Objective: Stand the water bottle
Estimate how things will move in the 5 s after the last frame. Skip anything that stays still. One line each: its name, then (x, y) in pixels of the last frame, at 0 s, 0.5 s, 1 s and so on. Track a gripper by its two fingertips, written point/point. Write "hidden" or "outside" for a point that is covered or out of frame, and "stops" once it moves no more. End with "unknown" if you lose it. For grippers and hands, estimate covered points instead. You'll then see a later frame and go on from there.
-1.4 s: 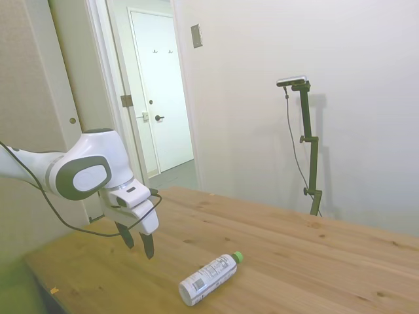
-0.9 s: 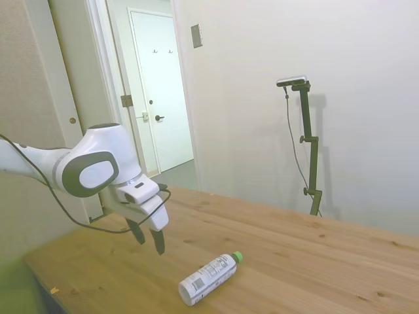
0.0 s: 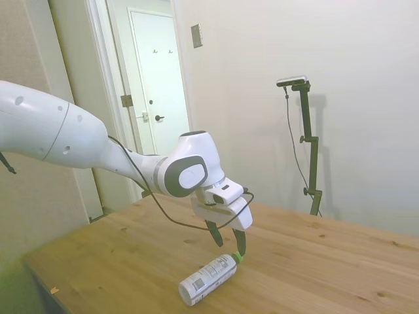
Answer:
water bottle with green cap: (209, 279) (209, 279) (209, 279) (207, 277) (196, 258) (184, 234) (180, 225) (205, 216) (236, 211) (249, 214) (252, 219)
robot gripper: (221, 247)/(242, 256) (223, 258)/(245, 268) (223, 259)/(245, 270) (226, 262)/(239, 270) (218, 242)/(227, 248) (207, 216)/(213, 220) (202, 203)/(207, 205) (222, 190)/(225, 192) (245, 182)/(249, 186) (256, 183)/(259, 188) (260, 190)/(263, 194)

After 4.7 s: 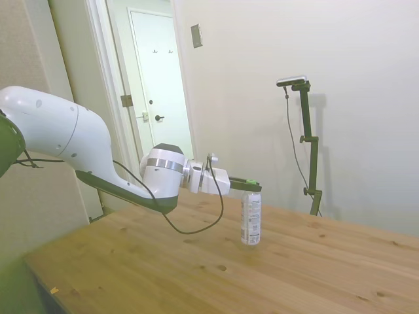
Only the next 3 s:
water bottle with green cap: (251, 215) (253, 222) (251, 224) (248, 225) stops
robot gripper: (259, 184)/(261, 189) (261, 193)/(264, 198) (261, 195)/(263, 201) (258, 196)/(262, 204) (232, 202)/(239, 210) (191, 211)/(202, 218) (151, 219)/(165, 226)

